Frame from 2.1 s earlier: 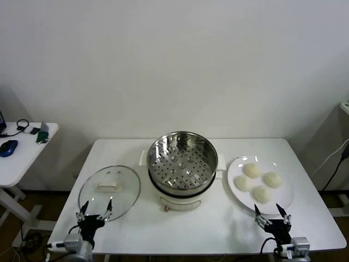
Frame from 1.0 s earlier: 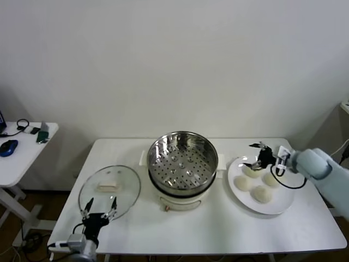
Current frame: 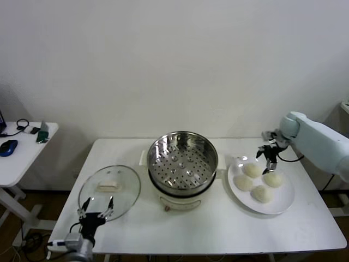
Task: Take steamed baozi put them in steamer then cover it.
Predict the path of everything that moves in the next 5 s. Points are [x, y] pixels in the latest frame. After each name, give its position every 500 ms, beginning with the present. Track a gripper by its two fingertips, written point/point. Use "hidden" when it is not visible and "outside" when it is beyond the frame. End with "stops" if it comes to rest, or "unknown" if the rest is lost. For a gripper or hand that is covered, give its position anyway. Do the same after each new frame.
white baozi: [252, 170] [252, 170] [248, 162] [237, 141] [220, 127] [189, 141] [183, 147] [182, 150] stops
robot's right gripper: [255, 159]/[260, 175] [250, 160]/[255, 176] [250, 163]/[254, 176] [246, 144]/[251, 157] [200, 120]/[213, 132] [178, 138]/[194, 144] [175, 147]/[190, 151] [172, 142]/[191, 149] [220, 126]/[236, 142] [249, 160]/[256, 180] [244, 169]/[248, 187]

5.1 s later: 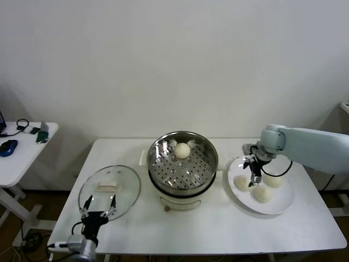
white baozi: [243, 183] [243, 183] [242, 177] [237, 151] [194, 130] [168, 155] [165, 160] [165, 163] stops
robot's left gripper: [91, 196]/[113, 196] [91, 197]/[113, 196] [91, 196]/[113, 195] [91, 195]/[114, 194] [89, 191]/[112, 191] [86, 190]/[109, 189] [86, 191]/[109, 190] [88, 189]/[111, 188] [91, 187]/[114, 187] [91, 189]/[113, 189] [89, 191]/[112, 191]
robot's right gripper: [244, 169]/[247, 187] [242, 173]/[244, 189] [241, 169]/[243, 183] [236, 134]/[239, 149] [184, 125]/[188, 141] [165, 149]/[169, 164] [163, 154]/[168, 170] [175, 145]/[182, 163] [238, 144]/[246, 163] [260, 172]/[267, 191] [260, 181]/[265, 200]

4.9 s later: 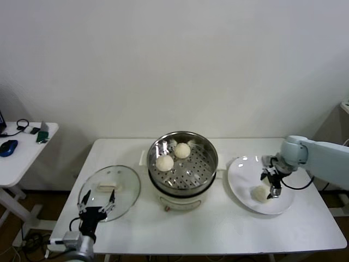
white baozi: [262, 194] [262, 194] [260, 185] [236, 180] [206, 175] [182, 173] [181, 178] stops
robot's right gripper: [260, 180]/[266, 199] [260, 184]/[264, 201] [257, 179]/[263, 194] [239, 131]/[250, 146] [185, 142]/[203, 152] [172, 171]/[191, 176] [172, 176]/[190, 181] [189, 151]/[210, 161] [258, 136]/[273, 152] [274, 158]/[285, 176] [270, 167]/[279, 185]

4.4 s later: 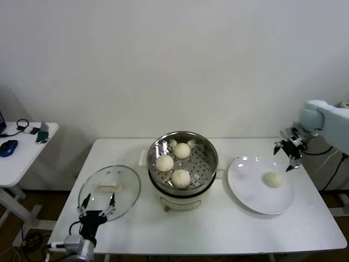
white baozi: [273, 180] [273, 179] [272, 178] [267, 175] [240, 166] [213, 156] [201, 156] [198, 163] stops
robot's left gripper: [89, 195]/[112, 194] [89, 197]/[112, 196] [90, 197]/[113, 196] [89, 195]/[112, 195] [91, 193]/[114, 192] [88, 191]/[111, 191] [88, 191]/[111, 191] [88, 191]/[111, 191] [87, 190]/[110, 190] [88, 185]/[111, 186] [89, 180]/[113, 181]
robot's right gripper: [274, 154]/[285, 172] [271, 166]/[280, 184] [269, 170]/[275, 185] [269, 166]/[275, 178] [244, 128]/[249, 141] [204, 137]/[210, 151] [196, 152]/[203, 165] [194, 156]/[202, 170] [194, 143]/[203, 161] [196, 97]/[189, 116] [244, 100]/[227, 110]

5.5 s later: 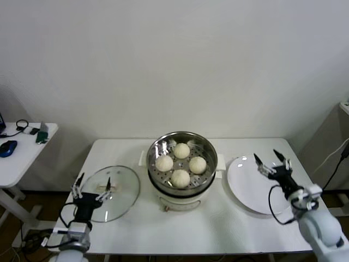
glass lid with white handle: [110, 193] [110, 193] [110, 193] [110, 193] [110, 193] [109, 193] [108, 188] [112, 169] [115, 150] [152, 152] [179, 155]
robot's left gripper: [85, 175]/[110, 179] [77, 173]/[96, 182] [92, 181]/[102, 191] [97, 179]/[104, 190] [99, 175]/[105, 187] [101, 175]/[105, 182] [101, 177]/[102, 178] [84, 156]/[85, 157] [95, 133]/[96, 134] [138, 133]/[139, 135] [169, 135]/[170, 137]
robot's right gripper: [275, 146]/[255, 149] [277, 187]/[257, 187] [275, 200]/[254, 198] [275, 205]/[253, 202] [276, 206]/[254, 203] [275, 205]/[253, 202] [277, 204]/[255, 202] [278, 203]/[255, 201] [274, 202]/[251, 200] stops

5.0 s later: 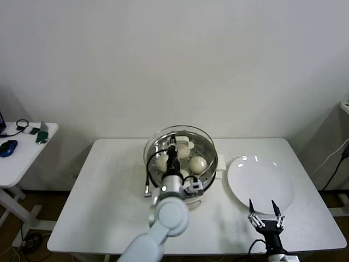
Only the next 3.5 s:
robot's left gripper: [169, 135]/[170, 137] [176, 141]/[176, 143] [174, 141]/[174, 142] [173, 143]/[173, 145] [176, 140]/[177, 148] [173, 137]/[179, 153] [127, 145]/[145, 158] [102, 169]/[124, 175]

